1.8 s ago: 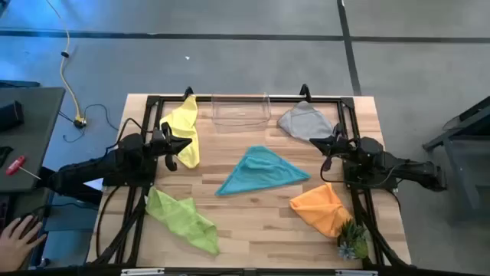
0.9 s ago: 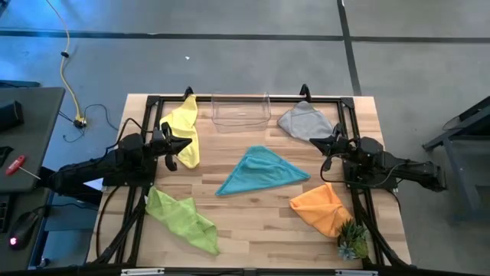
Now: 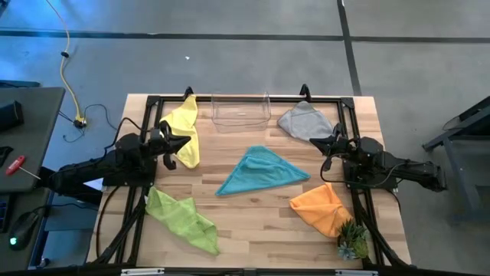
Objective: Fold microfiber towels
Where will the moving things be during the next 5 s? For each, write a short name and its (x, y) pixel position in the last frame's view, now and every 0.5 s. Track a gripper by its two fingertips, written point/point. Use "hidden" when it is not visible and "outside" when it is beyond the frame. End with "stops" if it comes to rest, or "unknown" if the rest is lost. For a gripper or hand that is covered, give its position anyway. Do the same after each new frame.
robot's left gripper: (191, 138)/(191, 138) (199, 148)/(199, 148) (218, 152)/(218, 152) (234, 156)/(234, 157) (240, 169)/(240, 172) (240, 172)/(241, 177) (247, 160)/(251, 168) (246, 164)/(249, 170) (248, 168)/(248, 169) (249, 173)/(249, 173) (248, 190)/(248, 191)

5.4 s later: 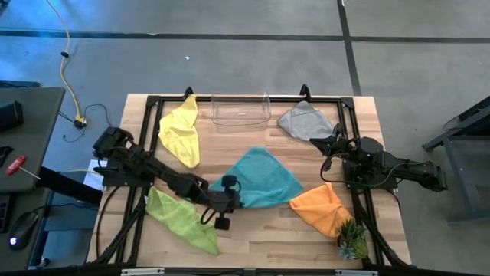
teal microfiber towel: (258, 180) (258, 185) (258, 185) (258, 181) (258, 173) (257, 171) stops
robot's left gripper: (244, 206)/(244, 206) (232, 205)/(231, 211) (224, 190)/(224, 191) (226, 174)/(226, 174) (227, 157)/(227, 157) (222, 161)/(222, 161) (221, 171)/(221, 171) (223, 164)/(223, 164) (224, 154)/(224, 154) (225, 155)/(225, 155) (232, 161)/(232, 161)
robot's right gripper: (309, 140)/(309, 140) (309, 139)/(309, 139) (306, 142)/(306, 142) (300, 146)/(300, 146) (292, 143)/(292, 143) (273, 147)/(273, 147) (271, 148)/(271, 148) (279, 152)/(279, 152) (279, 156)/(279, 156) (273, 152)/(273, 152) (281, 141)/(281, 141)

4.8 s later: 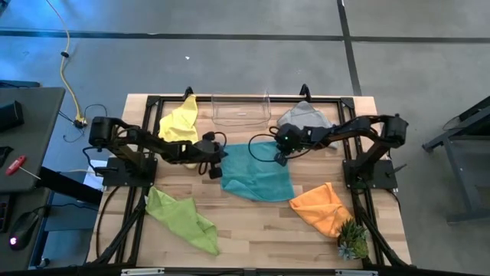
robot's left gripper: (228, 155)/(228, 155) (234, 170)/(234, 172) (231, 170)/(232, 177) (235, 175)/(236, 182) (237, 178)/(237, 183) (233, 166)/(234, 174) (227, 158)/(228, 164) (230, 179)/(230, 183) (229, 165)/(230, 172) (233, 170)/(233, 176) (236, 178)/(235, 179)

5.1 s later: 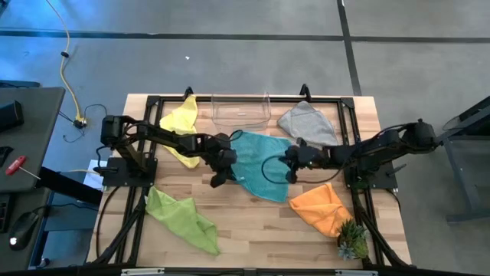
teal microfiber towel: (260, 165) (259, 166) (255, 170) (252, 172) (247, 174) (243, 177) stops
robot's left gripper: (235, 181)/(235, 181) (230, 183)/(230, 183) (227, 187)/(227, 187) (225, 190)/(225, 190) (220, 194)/(220, 194) (211, 192)/(211, 192) (211, 176)/(211, 176) (210, 166)/(211, 167) (205, 167)/(208, 172) (209, 167)/(209, 167) (208, 161)/(212, 168)
robot's right gripper: (278, 161)/(278, 160) (282, 196)/(281, 188) (283, 207)/(282, 199) (283, 207)/(282, 204) (282, 202)/(282, 201) (281, 193)/(281, 193) (276, 168)/(276, 168) (273, 162)/(273, 162) stops

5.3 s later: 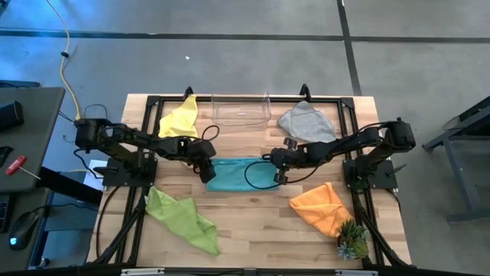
robot's left gripper: (211, 163)/(213, 167) (209, 165)/(210, 166) (209, 166)/(209, 167) (207, 165)/(208, 170) (209, 166)/(210, 167) (209, 166)/(209, 167) (209, 162)/(209, 162) (210, 163)/(210, 164) (210, 162)/(210, 162) (212, 154)/(212, 154) (211, 147)/(213, 151)

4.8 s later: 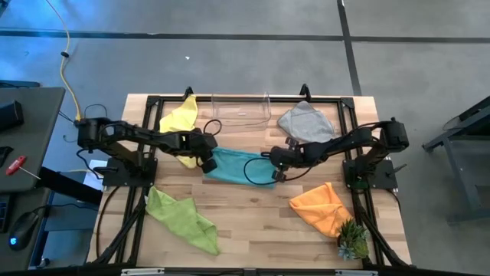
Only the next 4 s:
teal microfiber towel: (241, 167) (241, 167) (242, 167) (245, 168) (247, 170) (249, 173) (251, 175) stops
robot's left gripper: (212, 150)/(213, 152) (214, 154)/(215, 157) (213, 174)/(213, 174) (224, 189)/(224, 189) (226, 172)/(226, 172) (220, 165)/(220, 165) (226, 187)/(226, 187) (227, 194)/(227, 194) (223, 190)/(223, 190)
robot's right gripper: (275, 161)/(276, 158) (270, 164)/(272, 159) (273, 167)/(273, 167) (280, 152)/(280, 152) (262, 173)/(262, 172) (268, 175)/(269, 175) (276, 160)/(276, 160) (264, 154)/(264, 154) (257, 154)/(257, 154)

